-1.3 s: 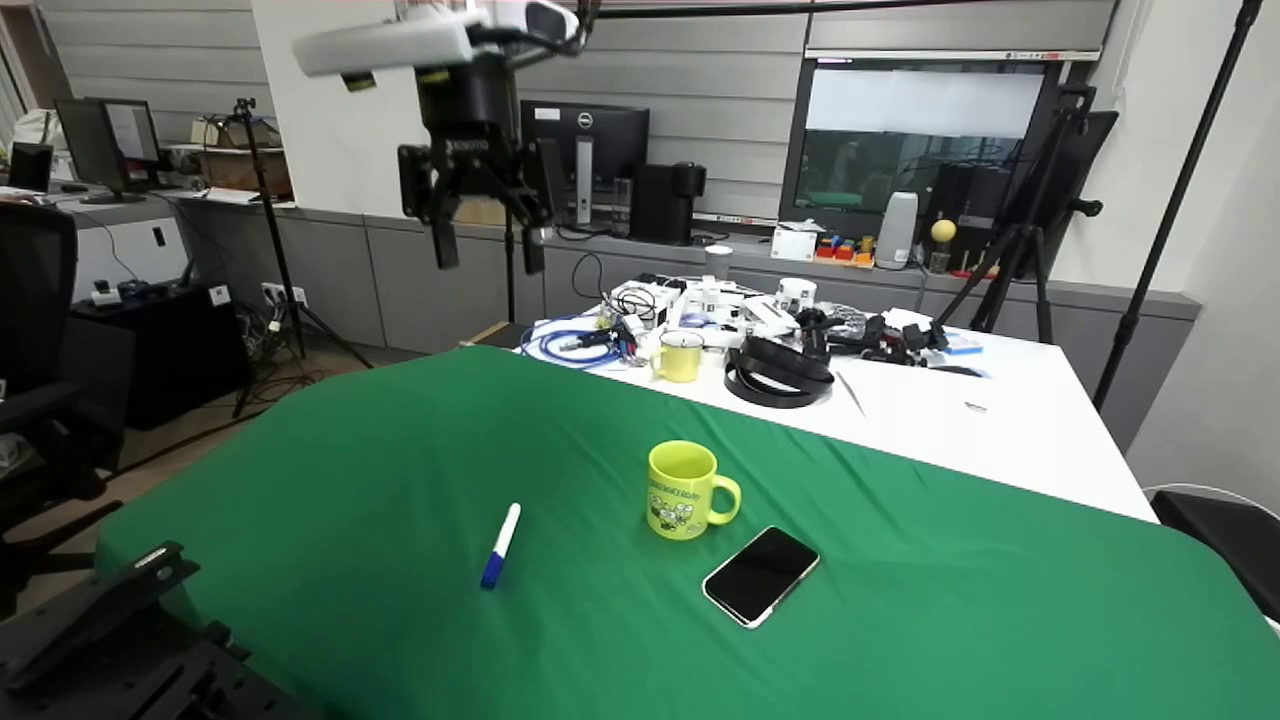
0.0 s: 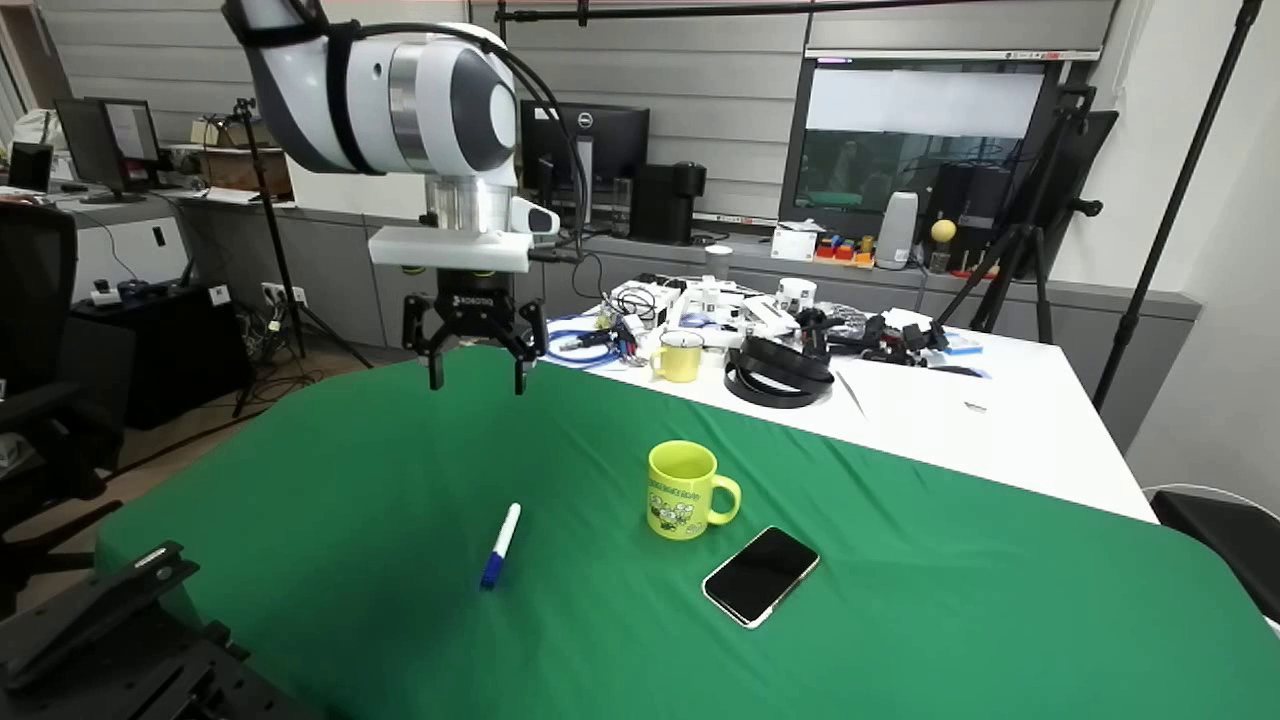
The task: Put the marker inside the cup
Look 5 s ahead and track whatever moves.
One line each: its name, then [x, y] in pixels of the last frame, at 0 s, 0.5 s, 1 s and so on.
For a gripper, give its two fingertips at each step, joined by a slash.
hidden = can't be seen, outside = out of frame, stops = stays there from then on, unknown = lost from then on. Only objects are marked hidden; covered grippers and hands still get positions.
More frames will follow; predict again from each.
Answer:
white marker with blue cap: [500, 546] [500, 546] [500, 546] [500, 546] [500, 546] [500, 546] [500, 546] [497, 546] [489, 546] [504, 530] [558, 486]
gripper: [517, 392]/[441, 387] [543, 425]/[470, 427] [549, 454]/[478, 456] [549, 456]/[480, 458] [544, 477]/[477, 479] [539, 493]/[473, 493] [530, 506]/[465, 502] [517, 515]/[470, 512] [504, 519]/[490, 518] [511, 515]/[499, 514] [589, 456]/[577, 455]

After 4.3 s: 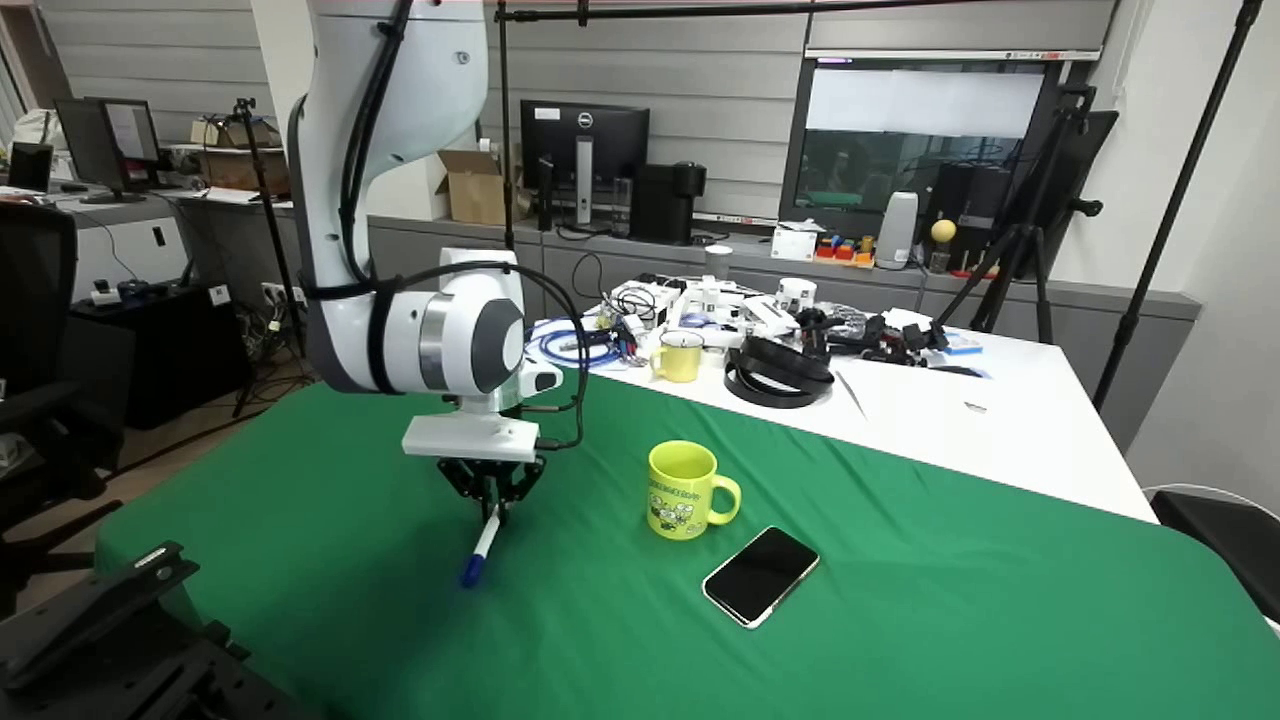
white marker with blue cap: [482, 546] [529, 512] [593, 453] [656, 396] [677, 394] [682, 394] [689, 386] [696, 388] [690, 393] [691, 408] [697, 410]
gripper: [503, 519]/[491, 518] [546, 491]/[534, 490] [625, 421]/[613, 421] [672, 365]/[660, 366] [689, 364]/[678, 367] [694, 363]/[683, 366] [701, 349]/[690, 351] [712, 345]/[702, 347] [702, 360]/[692, 361] [704, 375]/[694, 376] [713, 375]/[703, 376]

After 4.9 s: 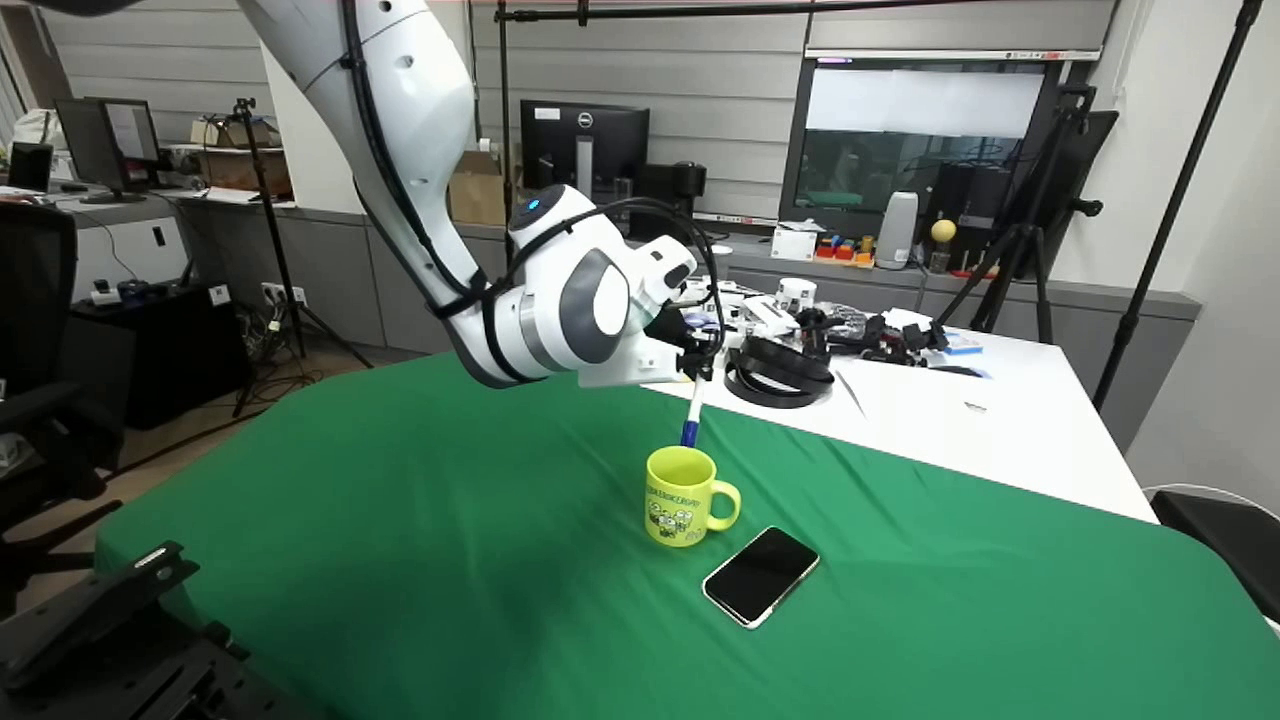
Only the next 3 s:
white marker with blue cap: [694, 410] [706, 410] [700, 412] [687, 423] [678, 434] [676, 449] [672, 466]
gripper: [709, 376]/[699, 376] [721, 374]/[711, 375] [714, 376]/[704, 377] [702, 385]/[692, 386] [691, 399]/[681, 400] [691, 417]/[679, 418] [716, 403]/[675, 409]

